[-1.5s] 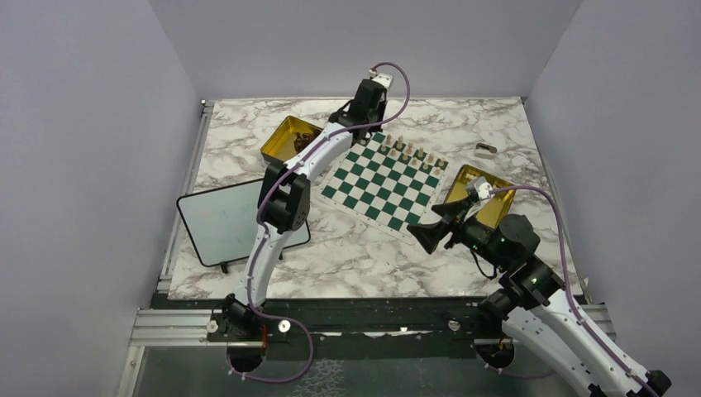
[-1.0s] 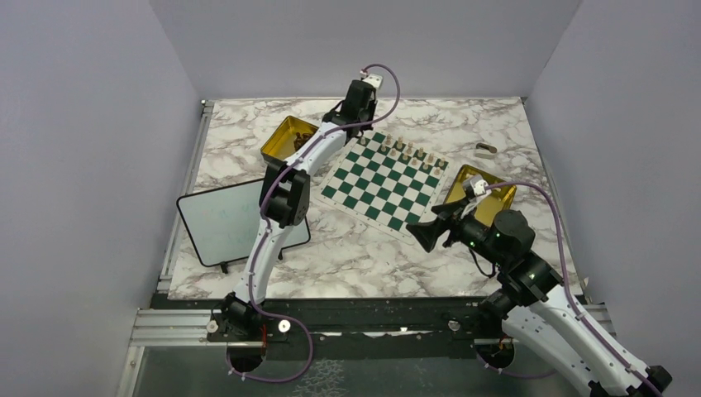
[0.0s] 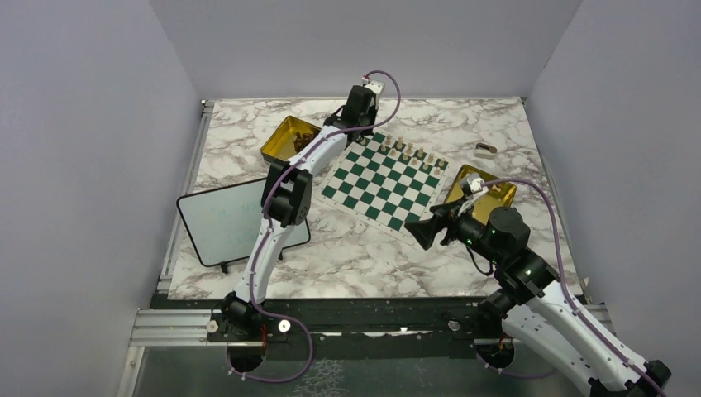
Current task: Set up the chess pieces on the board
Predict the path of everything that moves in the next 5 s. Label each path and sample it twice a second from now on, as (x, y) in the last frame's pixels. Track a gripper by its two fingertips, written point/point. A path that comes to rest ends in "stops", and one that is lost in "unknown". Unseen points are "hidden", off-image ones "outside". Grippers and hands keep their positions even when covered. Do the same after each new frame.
robot's left gripper: (366, 125)/(367, 125) (366, 130)/(368, 131) (366, 130)/(368, 131) (365, 129)/(370, 130) (363, 126)/(373, 129) (356, 101)/(383, 107) (342, 127)/(369, 128) (330, 170)/(352, 174) (342, 189)/(365, 204) stops
robot's right gripper: (406, 223)/(429, 208) (404, 222)/(427, 208) (403, 221)/(427, 207) (404, 221)/(427, 207) (404, 220)/(428, 207) (411, 209)/(439, 204) (409, 200)/(440, 201) (420, 170)/(443, 174) (477, 159)/(484, 165) (478, 174)/(481, 180) (473, 177)/(475, 185)

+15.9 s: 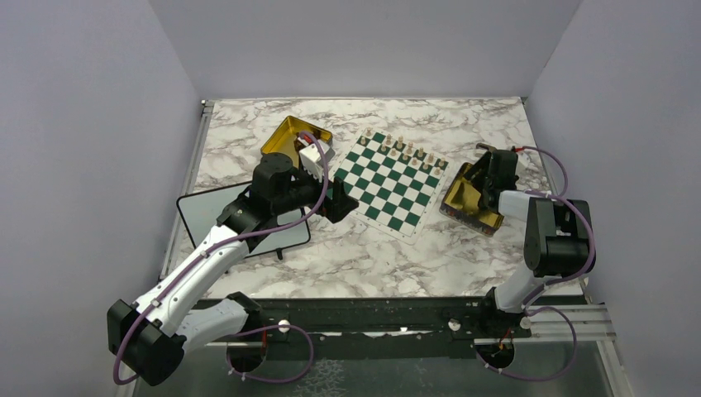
robot's right gripper: (470, 172)/(486, 186) (468, 171)/(482, 181) (468, 171)/(482, 180) (474, 174)/(487, 181) (488, 175)/(499, 180) (489, 179)/(499, 184) (490, 182)/(499, 186) stops

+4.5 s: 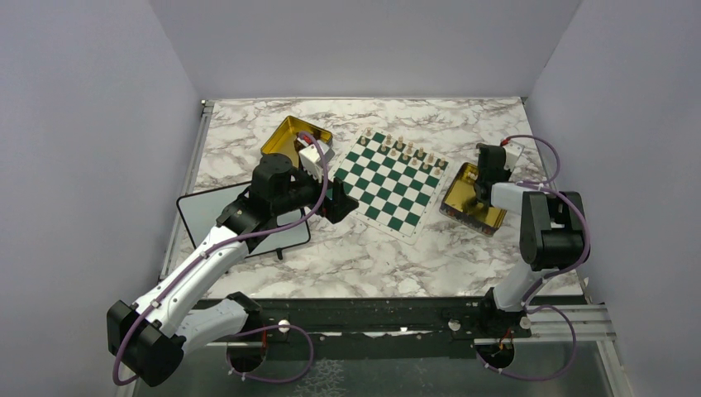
robot's left gripper: (336, 185)/(358, 203) (336, 185)/(358, 203) (336, 184)/(358, 203) (336, 184)/(359, 202) (338, 186)/(360, 203) (339, 187)/(361, 204) (336, 187)/(359, 199) (336, 166)/(356, 170) (353, 162)/(367, 162) (359, 167)/(368, 168) (367, 179)/(374, 179)
robot's right gripper: (492, 183)/(499, 186) (494, 184)/(499, 186) (493, 185)/(496, 186) (484, 184)/(486, 184) (479, 189)/(481, 189) (479, 185)/(481, 186) (472, 173)/(473, 173) (427, 161)/(428, 161) (386, 184)/(387, 183) (378, 199)/(378, 198) (377, 199)/(377, 198)

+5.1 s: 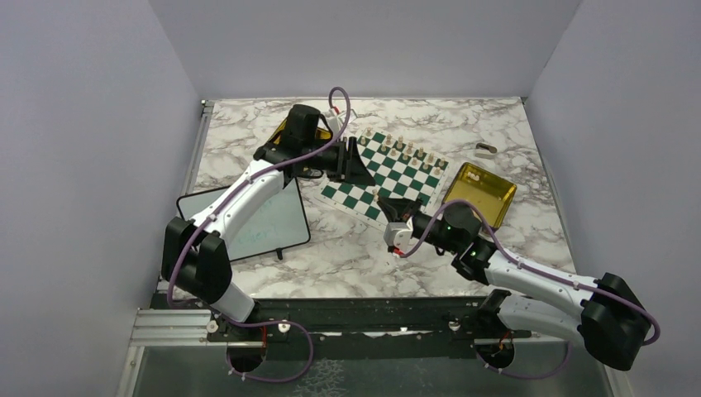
light wooden chess pawn: (376, 195) (375, 197) (374, 197) (373, 188) (372, 175) hidden hidden hidden hidden hidden hidden
robot's left gripper: (369, 181)/(375, 181) (371, 187)/(375, 187) (373, 190)/(376, 190) (374, 191)/(375, 191) (372, 159)/(373, 159) (374, 138)/(374, 138) (374, 134)/(375, 134) (376, 136)/(377, 136) stops
robot's right gripper: (377, 200)/(377, 199) (376, 201)/(376, 200) (374, 202)/(374, 201) (373, 204)/(374, 200) (370, 219)/(381, 199) (383, 225)/(409, 212) (401, 228)/(428, 218) (402, 230)/(430, 222) stops

